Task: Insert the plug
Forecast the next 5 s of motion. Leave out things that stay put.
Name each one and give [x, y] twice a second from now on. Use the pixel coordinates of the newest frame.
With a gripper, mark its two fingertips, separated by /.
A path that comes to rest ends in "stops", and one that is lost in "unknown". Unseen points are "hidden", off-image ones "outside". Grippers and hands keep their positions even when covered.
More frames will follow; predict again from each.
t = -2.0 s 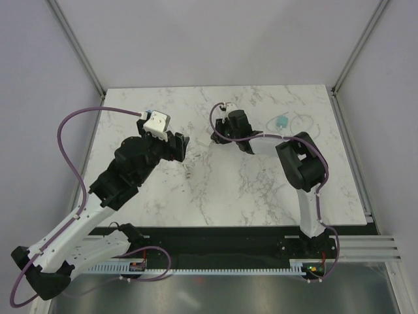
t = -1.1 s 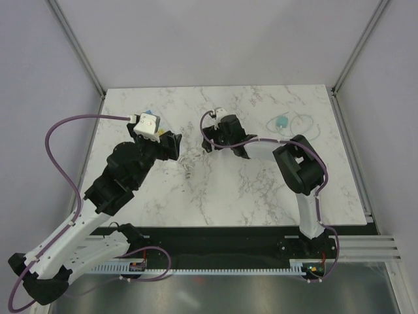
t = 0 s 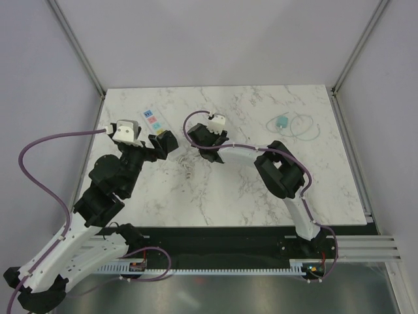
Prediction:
white plug adapter: hidden hidden [228, 154] [228, 154] [228, 154] [230, 155] [235, 159] [233, 167] [228, 171] [224, 172] [221, 174]
robot's left gripper: [142, 126]/[167, 130] [141, 126]/[167, 129] [142, 126]/[167, 129] [142, 126]/[167, 130] [141, 126]/[166, 130] [140, 126]/[165, 130] [161, 119]/[184, 125] [194, 131]/[208, 138] [217, 162]/[222, 166] [219, 166]/[225, 170] [217, 166]/[226, 171]
robot's right gripper: [200, 139]/[216, 143] [201, 140]/[216, 143] [227, 144]/[243, 145] [229, 138]/[242, 151] [236, 140]/[244, 156] [230, 144]/[237, 159] [241, 160]/[253, 164] [228, 172]/[236, 163] [222, 177]/[228, 165] [221, 179]/[226, 168] [219, 180]/[225, 170]

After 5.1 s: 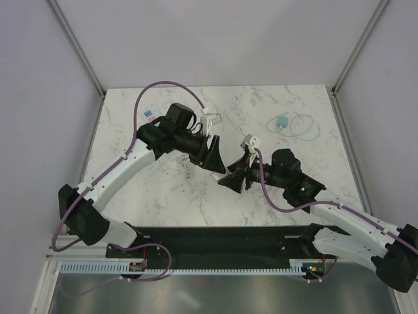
white plug adapter: [220, 175] [217, 174] [214, 173] [202, 151] [179, 118] [159, 107] [148, 106] [147, 111] [150, 114] [166, 92] [195, 113]
robot's left gripper: [216, 167]/[225, 171] [216, 165]/[227, 169] [222, 170]/[225, 172] [211, 151]/[216, 154] [178, 103]/[184, 108] [150, 94]/[155, 99] [150, 103]/[154, 107] [149, 108]/[152, 112] [151, 115]/[155, 118] [175, 84]/[179, 87] [200, 106]/[203, 110]
robot's right gripper: [219, 180]/[225, 169] [218, 176]/[224, 165] [220, 173]/[226, 162] [222, 174]/[232, 156] [226, 175]/[238, 156] [216, 175]/[227, 159] [210, 173]/[221, 157] [208, 172]/[220, 156] [205, 161]/[220, 150] [199, 133]/[217, 118] [201, 134]/[218, 109]

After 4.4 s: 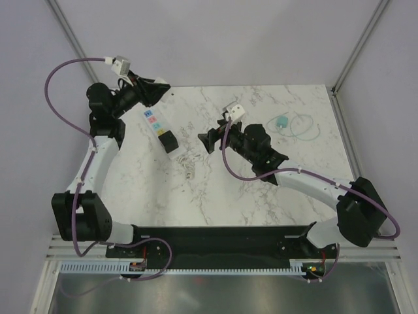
white plug adapter: [163, 89] [194, 112] [202, 122] [208, 129] [211, 131] [214, 133] [210, 132] [178, 114] [155, 104] [149, 109] [147, 112]
robot's left gripper: [165, 82]/[170, 85] [197, 103]/[200, 107] [208, 112]/[211, 115] [209, 116]/[212, 118] [206, 120]/[212, 125] [208, 123]/[212, 129] [210, 128]/[213, 131] [175, 101]/[179, 106] [153, 100]/[157, 104] [151, 108]/[154, 112] [146, 110]/[150, 114]
robot's right gripper: [199, 135]/[217, 122] [202, 132]/[220, 108] [194, 142]/[211, 116] [198, 131]/[207, 118] [202, 138]/[214, 122] [205, 142]/[217, 125] [205, 145]/[218, 126] [226, 163]/[246, 141] [222, 173]/[238, 153] [216, 176]/[231, 156] [215, 177]/[229, 156]

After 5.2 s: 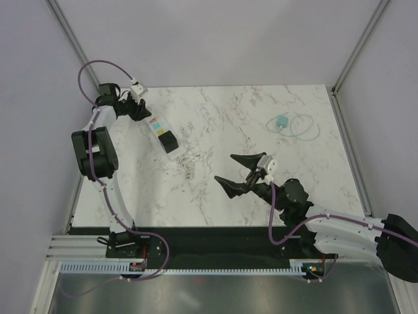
white plug adapter: [148, 113] [149, 113] [149, 114] [150, 115] [152, 116] [153, 116] [154, 116] stops
robot's left gripper: [148, 110]/[151, 114] [149, 110]/[152, 114] [149, 111]/[152, 114] [150, 110]/[153, 114] [152, 110]/[155, 114] [154, 110]/[156, 114] [156, 111]/[159, 115] [156, 112]/[159, 115] [157, 112]/[160, 116] [155, 114]/[164, 124] [173, 85]/[188, 101]
robot's right gripper: [215, 176]/[230, 156] [215, 177]/[229, 156] [213, 179]/[227, 158] [211, 179]/[225, 158] [211, 179]/[224, 158] [207, 179]/[220, 158] [209, 179]/[221, 157] [205, 179]/[218, 158] [203, 178]/[216, 156] [203, 181]/[216, 159] [235, 138]/[259, 137]

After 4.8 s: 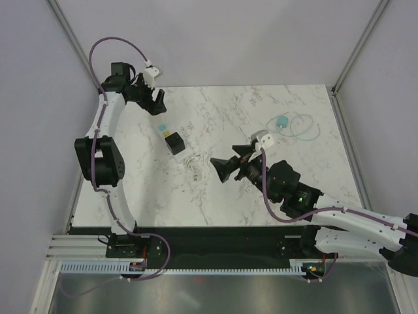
teal charger with cable: [282, 122] [282, 122] [282, 122] [282, 122] hidden hidden hidden [264, 97] [254, 132] [243, 149] [242, 145]
robot's left gripper: [154, 99]/[167, 110] [183, 86]/[202, 103] [196, 119]/[210, 133] [191, 135]/[206, 146] [191, 135]/[206, 146] [192, 136]/[206, 146] [201, 141]/[211, 147] [194, 141]/[205, 149] [201, 144]/[209, 152] [221, 156]/[229, 162] [234, 150]/[238, 153]
robot's right gripper: [212, 158]/[232, 146] [270, 119]/[294, 125] [287, 123]/[294, 126] [281, 123]/[289, 126] [278, 119]/[291, 122] [284, 119]/[294, 121] [305, 72]/[319, 73] [274, 125]/[286, 122] [245, 142]/[254, 142] [242, 154]/[249, 154] [241, 150]/[247, 148]

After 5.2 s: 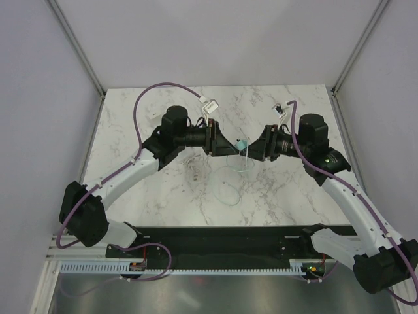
teal charger with cable: [242, 145] [257, 158] [260, 153] [261, 148] [286, 111] [273, 114] [276, 111] [277, 114] [267, 124] [248, 137] [238, 155]
robot's left gripper: [235, 149]/[239, 151] [232, 145]/[237, 150] [240, 155]/[247, 160] [247, 156]/[248, 156] [216, 133]/[227, 135] [225, 119]/[233, 129] [250, 132]/[257, 144] [269, 141]/[269, 141] [254, 140]/[254, 140] [240, 147]/[240, 147] [241, 148]/[241, 148]
robot's right gripper: [241, 152]/[247, 151] [255, 163]/[265, 162] [261, 159]/[271, 157] [259, 154]/[270, 152] [280, 115]/[293, 116] [267, 118]/[274, 118] [273, 112]/[276, 116] [271, 117]/[274, 122] [262, 134]/[271, 134] [256, 157]/[266, 147] [252, 166]/[260, 146]

